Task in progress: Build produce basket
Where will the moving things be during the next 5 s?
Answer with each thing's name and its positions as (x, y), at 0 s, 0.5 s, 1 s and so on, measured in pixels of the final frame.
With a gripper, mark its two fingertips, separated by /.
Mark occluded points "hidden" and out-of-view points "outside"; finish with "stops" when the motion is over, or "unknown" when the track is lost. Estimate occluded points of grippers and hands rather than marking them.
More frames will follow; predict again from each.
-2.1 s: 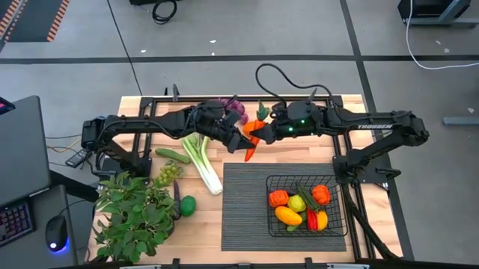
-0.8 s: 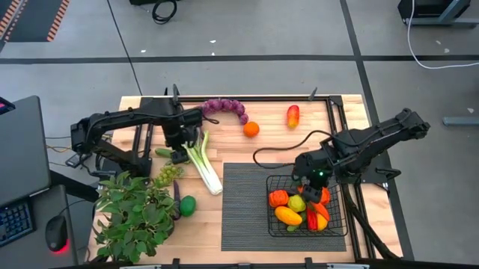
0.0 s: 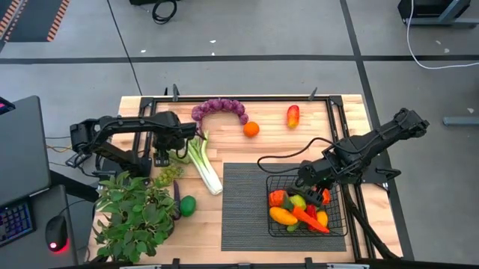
light green cucumber: (173, 155) (173, 155) (173, 155) (172, 155) (192, 148) (224, 133) (242, 126) (245, 126) (245, 125) (245, 125) (251, 132)
robot's left gripper: (158, 147)/(158, 157) (170, 146)/(168, 158) (169, 148)/(166, 162) (171, 149)/(169, 160) (183, 151)/(183, 156) (227, 128)/(229, 132) (244, 126)/(244, 130) (245, 124)/(246, 127) (245, 123)/(246, 126) (246, 128)/(247, 131) (236, 134)/(238, 139)
robot's right gripper: (309, 204)/(317, 189) (308, 203)/(318, 189) (308, 203)/(319, 189) (307, 203)/(319, 190) (300, 198)/(313, 187) (271, 147)/(283, 138) (254, 116)/(264, 109) (250, 126)/(257, 117) (247, 121)/(255, 111) (243, 119)/(248, 113) (249, 128)/(250, 126)

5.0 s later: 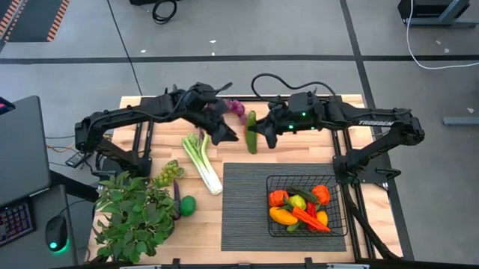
light green cucumber: (251, 132) (302, 182) (324, 200) (321, 203) stops
purple eggplant: (176, 200) (176, 200) (176, 200) (176, 200) (176, 200) (176, 200) (176, 200) (176, 200) (176, 200) (182, 195) (204, 172)
robot's left gripper: (236, 134)/(238, 139) (193, 142)/(198, 151) (181, 147)/(186, 156) (172, 161)/(177, 170) (168, 168)/(173, 177) (181, 173)/(191, 178) (179, 177)/(190, 180) (173, 184)/(184, 188) (173, 198)/(183, 200) (181, 194)/(187, 195) (198, 175)/(202, 177)
robot's right gripper: (249, 128)/(250, 126) (295, 176)/(295, 174) (316, 199)/(317, 196) (310, 197)/(317, 188) (303, 199)/(314, 191) (295, 195)/(304, 186) (296, 195)/(303, 184) (295, 196)/(303, 185) (297, 198)/(304, 186) (296, 194)/(305, 183) (285, 181)/(295, 173)

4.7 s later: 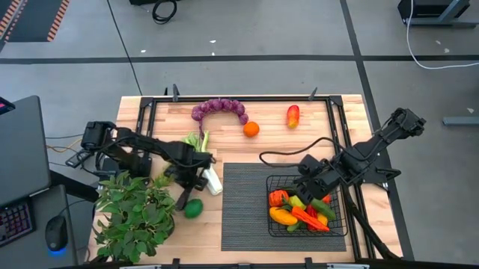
purple eggplant: (186, 192) (216, 159) (242, 143) (253, 136) (255, 134) (255, 133) (260, 137) (291, 180) (308, 199) (315, 207) (316, 211)
robot's left gripper: (187, 190)/(190, 191) (216, 158)/(219, 160) (247, 133)/(250, 134) (256, 130)/(259, 131) (258, 129)/(260, 130) (258, 129)/(260, 130) (256, 123)/(258, 123) (237, 126)/(242, 130) (194, 143)/(202, 149) (182, 154)/(191, 160) (162, 168)/(172, 175)
robot's right gripper: (295, 191)/(304, 181) (275, 171)/(286, 166) (260, 149)/(270, 147) (254, 144)/(262, 140) (251, 137)/(257, 134) (252, 136)/(254, 134) (257, 141)/(260, 139) (285, 183)/(288, 180) (307, 205)/(310, 200) (310, 208)/(316, 198) (306, 205)/(312, 194)

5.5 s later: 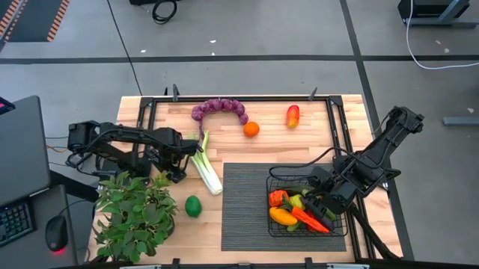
green grape bunch: (167, 176) (174, 172) (181, 169) (205, 154) (234, 136) (245, 127) (245, 125) (245, 123) (246, 122) (255, 133) (295, 192)
robot's left gripper: (161, 173)/(168, 180) (159, 176)/(166, 183) (171, 174)/(175, 178) (212, 156)/(214, 158) (241, 139)/(242, 140) (246, 133)/(247, 134) (248, 135)/(249, 135) (248, 135)/(249, 135) (248, 135)/(249, 136) (233, 134)/(234, 139) (208, 147)/(211, 154)
robot's right gripper: (306, 205)/(313, 195) (301, 199)/(310, 190) (298, 197)/(306, 189) (281, 177)/(288, 170) (266, 153)/(272, 147) (255, 144)/(262, 138) (243, 135)/(251, 128) (239, 134)/(246, 126) (241, 136)/(244, 131) (255, 149)/(257, 145) (303, 199)/(306, 196)

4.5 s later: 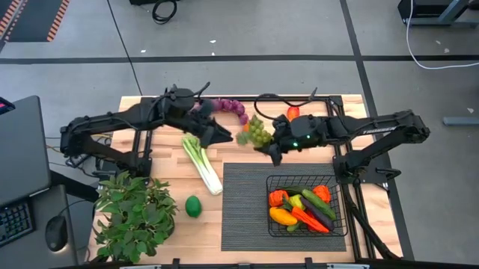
green grape bunch: (255, 133) (295, 192) (290, 201) (286, 210) stops
green avocado: (193, 206) (193, 206) (193, 206) (193, 206) (194, 207) (196, 207) (198, 208) (221, 206) (257, 187) (275, 178) (273, 184)
robot's left gripper: (233, 134)/(234, 139) (208, 147)/(211, 154) (197, 169)/(201, 182) (188, 187)/(201, 199) (185, 198)/(201, 208) (185, 206)/(201, 212) (192, 205)/(208, 209) (213, 206)/(223, 209) (261, 179)/(268, 183) (274, 179)/(280, 182) (274, 180)/(278, 190)
robot's right gripper: (255, 149)/(257, 145) (303, 199)/(306, 196) (305, 206)/(314, 196) (305, 204)/(315, 191) (308, 206)/(315, 191) (309, 208)/(317, 192) (309, 208)/(317, 192) (308, 207)/(317, 192) (301, 208)/(312, 200) (305, 210)/(319, 207) (306, 211)/(320, 209)

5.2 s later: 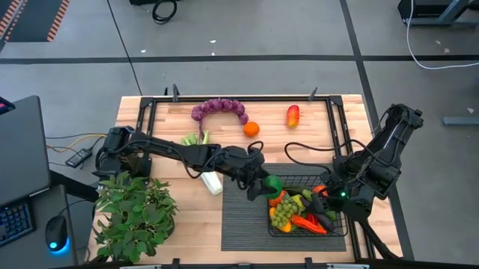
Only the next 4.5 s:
robot's left gripper: (275, 178)/(278, 190) (284, 167)/(289, 182) (271, 154)/(273, 170) (236, 145)/(248, 155) (225, 126)/(238, 131) (213, 106)/(223, 112) (210, 114)/(218, 121) (211, 122)/(218, 131) stops
robot's right gripper: (306, 212)/(320, 210) (306, 213)/(320, 210) (300, 198)/(314, 194) (287, 184)/(299, 175) (272, 144)/(284, 140) (251, 134)/(263, 129) (242, 127)/(255, 123) (243, 127)/(259, 122) (245, 128)/(260, 122) (246, 130)/(262, 125)

